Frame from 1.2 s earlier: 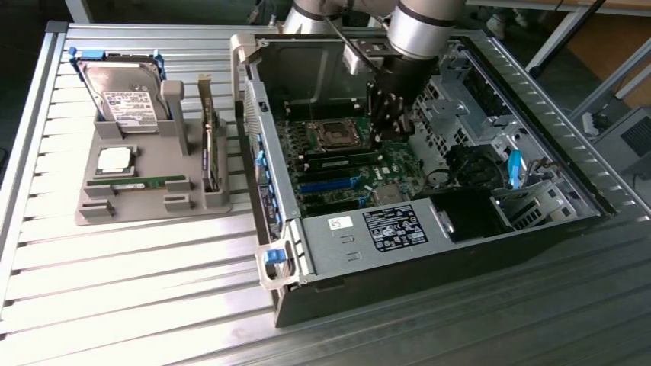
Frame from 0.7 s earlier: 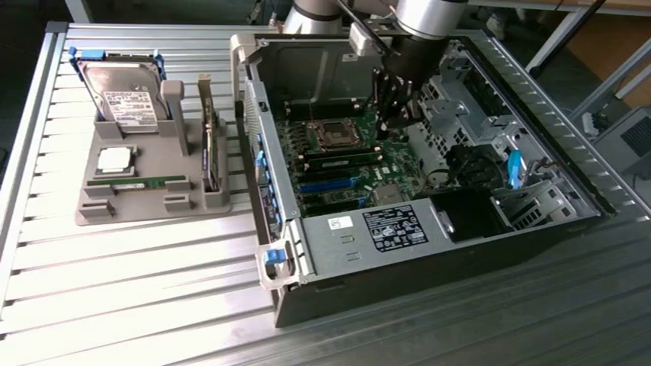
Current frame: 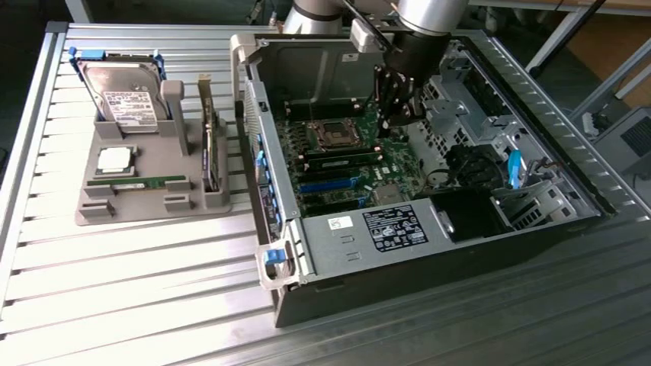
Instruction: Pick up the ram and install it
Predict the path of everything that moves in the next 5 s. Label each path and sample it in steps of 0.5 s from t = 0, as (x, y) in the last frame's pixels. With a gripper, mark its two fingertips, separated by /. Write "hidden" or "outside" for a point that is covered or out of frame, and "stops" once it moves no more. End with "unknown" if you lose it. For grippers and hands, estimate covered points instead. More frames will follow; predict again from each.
gripper: (381, 135)/(381, 135) (389, 131)/(389, 131) (401, 124)/(401, 124) (403, 121)/(403, 121) (403, 121)/(403, 121) (403, 121)/(403, 121) (402, 120)/(402, 120) (400, 121)/(400, 121) (398, 121)/(398, 121) stops

